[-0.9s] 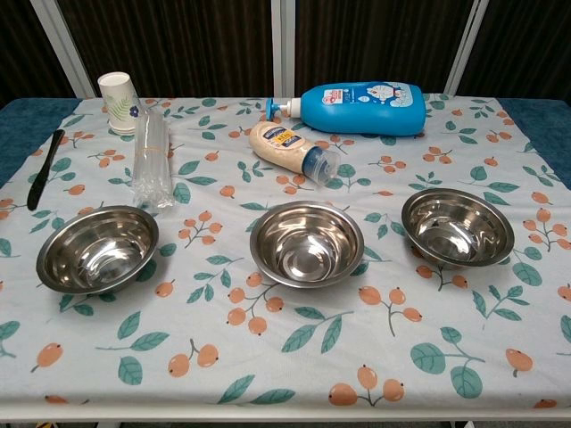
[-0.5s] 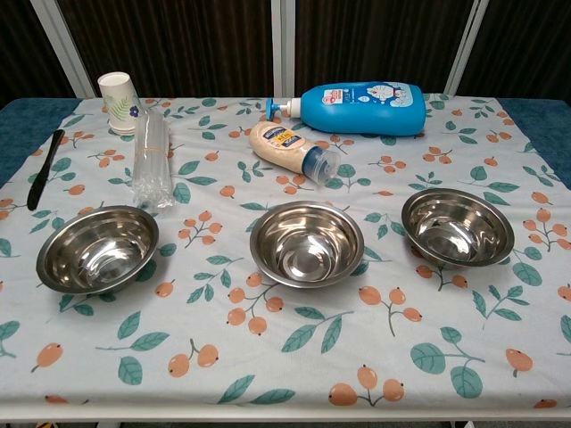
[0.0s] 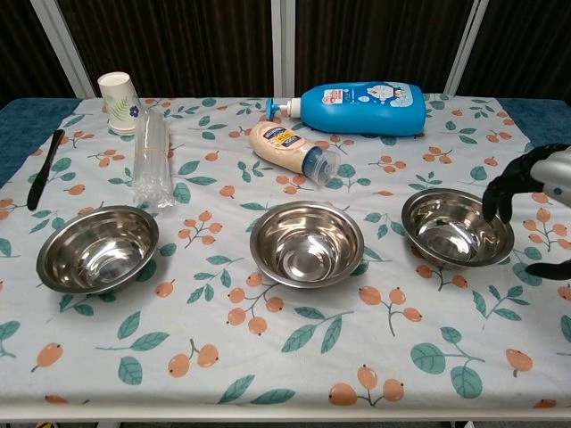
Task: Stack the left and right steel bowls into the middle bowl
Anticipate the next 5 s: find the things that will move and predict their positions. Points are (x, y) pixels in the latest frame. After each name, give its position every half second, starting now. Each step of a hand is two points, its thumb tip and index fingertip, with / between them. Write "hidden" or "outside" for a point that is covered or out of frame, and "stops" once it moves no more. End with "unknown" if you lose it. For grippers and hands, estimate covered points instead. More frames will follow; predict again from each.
steel bowl: (458, 228) (458, 228) (453, 225) (448, 221) (429, 198) (350, 190) (310, 233) (304, 244) stops
left robot hand: outside outside outside outside outside outside outside outside outside (0, 294)/(35, 237) (25, 293)/(73, 237)
right robot hand: (527, 269)/(488, 219) (493, 282)/(459, 239) (475, 270)/(460, 246) (463, 261)/(461, 250) (447, 241)/(448, 232) (375, 233)/(373, 224) (364, 270)/(322, 225) (425, 197)/(366, 113) outside outside outside

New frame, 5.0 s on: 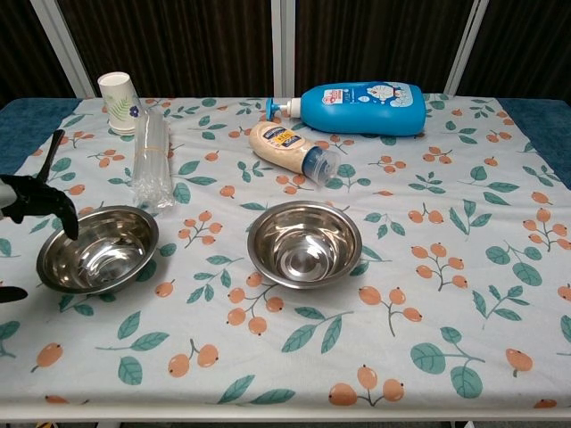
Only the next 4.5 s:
steel bowl: (98, 250) (98, 250) (98, 250) (103, 240) (124, 218) (209, 195) (299, 211) (305, 243) stops
left robot hand: (25, 293)/(73, 237) (45, 305)/(85, 262) (69, 297)/(85, 275) (70, 286)/(75, 270) (89, 266)/(85, 253) (169, 243)/(168, 230) (253, 246)/(269, 228) (234, 250)/(280, 217) (39, 202)/(80, 137) outside

